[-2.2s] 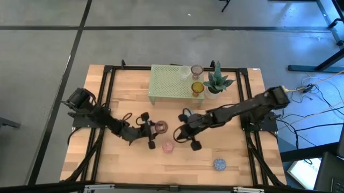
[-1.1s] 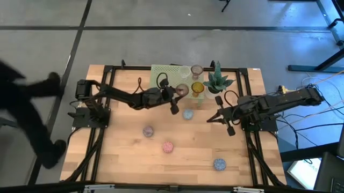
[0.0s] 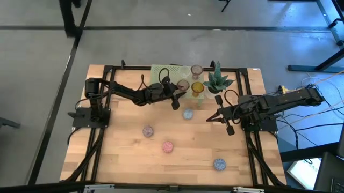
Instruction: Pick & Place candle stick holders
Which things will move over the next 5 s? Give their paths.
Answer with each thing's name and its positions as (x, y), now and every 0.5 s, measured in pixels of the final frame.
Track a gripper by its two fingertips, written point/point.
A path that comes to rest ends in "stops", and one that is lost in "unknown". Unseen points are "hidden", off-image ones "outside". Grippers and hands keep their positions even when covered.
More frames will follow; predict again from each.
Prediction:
robot's left gripper: (184, 87)/(186, 92) (184, 86)/(186, 92) (184, 86)/(187, 93) (183, 87)/(186, 94) (181, 87)/(184, 94) (178, 87)/(181, 94) (177, 91)/(179, 95) (178, 92)/(178, 92) stops

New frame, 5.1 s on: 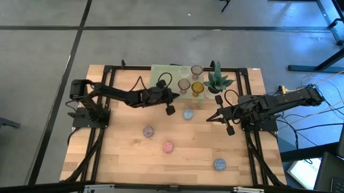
robot's left gripper: (179, 95)/(179, 95) (161, 119)/(161, 120) (148, 128)/(149, 135) (150, 127)/(149, 137) (149, 124)/(149, 135) (151, 127)/(151, 137) (152, 130)/(151, 140) (152, 129)/(151, 140) (152, 129)/(151, 139) (153, 127)/(153, 137) (151, 130)/(150, 141)

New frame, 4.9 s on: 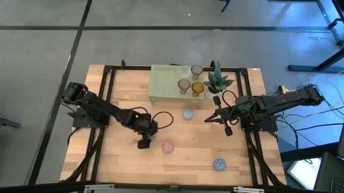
purple patterned candle tin: (150, 135) (150, 136) (152, 136) (154, 136) (156, 136) (161, 110) (164, 93) (166, 83) (168, 73) (170, 73) (172, 74)
robot's left gripper: (152, 130)/(151, 141) (151, 130)/(150, 142) (151, 130)/(151, 142) (151, 131)/(151, 141) (156, 130)/(157, 140) (160, 105)/(161, 116) (158, 75)/(161, 85) (158, 68)/(161, 76) (165, 67)/(168, 76) (169, 69)/(171, 78) (172, 71)/(174, 80)

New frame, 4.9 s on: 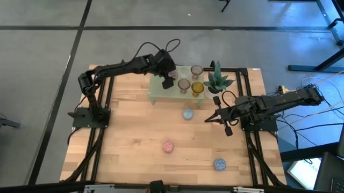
pink patterned candle tin: (168, 147) (168, 147) (168, 147) (168, 147) (168, 147) (168, 147) (168, 147) (168, 147) (168, 146) (169, 146) (168, 134)
robot's left gripper: (172, 70)/(174, 80) (171, 68)/(173, 79) (169, 68)/(171, 80) (171, 90)/(172, 102) (169, 132)/(167, 145) (170, 139)/(169, 151) (170, 140)/(169, 152) (169, 141)/(169, 153) (170, 140)/(168, 152) (170, 140)/(168, 152) (172, 139)/(171, 150)

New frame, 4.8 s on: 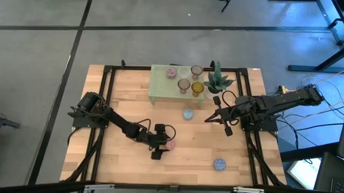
pink patterned candle tin: (170, 145) (165, 118) (160, 91) (157, 75) stops
robot's left gripper: (171, 139)/(169, 150) (174, 130)/(174, 141) (161, 87)/(166, 98) (153, 68)/(159, 76) (153, 66)/(159, 74) (155, 68)/(160, 76) (155, 68)/(160, 77) (155, 68)/(161, 77) (160, 74)/(163, 87) (161, 116)/(158, 128) (161, 124)/(158, 138)

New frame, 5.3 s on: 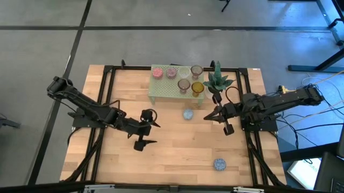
robot's left gripper: (160, 127)/(157, 141) (162, 124)/(159, 138) (162, 120)/(161, 134) (162, 111)/(164, 125) stops
robot's right gripper: (204, 119)/(204, 119) (201, 117)/(201, 116) (202, 140)/(198, 131) (217, 166)/(211, 157) (221, 169)/(214, 160) (221, 170)/(215, 161) (221, 173)/(215, 164) (213, 172)/(207, 163) (208, 170)/(203, 160) (210, 173)/(204, 163) (211, 175)/(204, 162)

